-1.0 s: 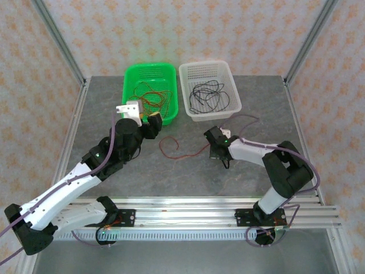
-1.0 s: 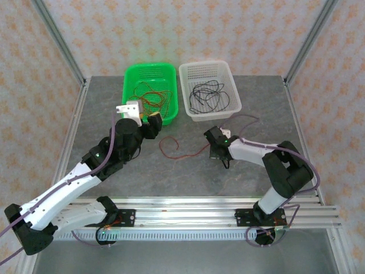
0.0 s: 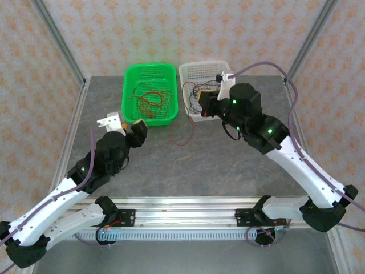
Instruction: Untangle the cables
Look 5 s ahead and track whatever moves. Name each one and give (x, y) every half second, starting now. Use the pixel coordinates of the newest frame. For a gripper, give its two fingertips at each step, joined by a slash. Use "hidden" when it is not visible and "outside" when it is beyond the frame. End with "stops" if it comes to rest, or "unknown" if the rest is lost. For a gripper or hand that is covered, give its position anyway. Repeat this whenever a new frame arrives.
single red cable: (186, 117) (166, 96) (146, 88) (145, 98) (145, 101) (145, 102) (147, 102) (150, 103) stops
robot's left gripper: (125, 124)/(140, 120) (125, 132)/(139, 129) (130, 135)/(144, 132) (130, 135)/(144, 132) (129, 136)/(143, 133) (128, 138)/(142, 134) (122, 137)/(137, 132) (115, 127)/(132, 121) (103, 120)/(116, 115) (100, 140)/(111, 135) (93, 129)/(101, 125)
robot's right gripper: (201, 93)/(201, 93) (181, 70)/(181, 70) (157, 66)/(157, 66) (158, 86)/(158, 86) (157, 98)/(157, 98) (154, 99)/(162, 99) (151, 97)/(169, 95) (152, 74)/(173, 72) (207, 96)/(230, 95) (245, 125)/(267, 131) (259, 137)/(278, 147)

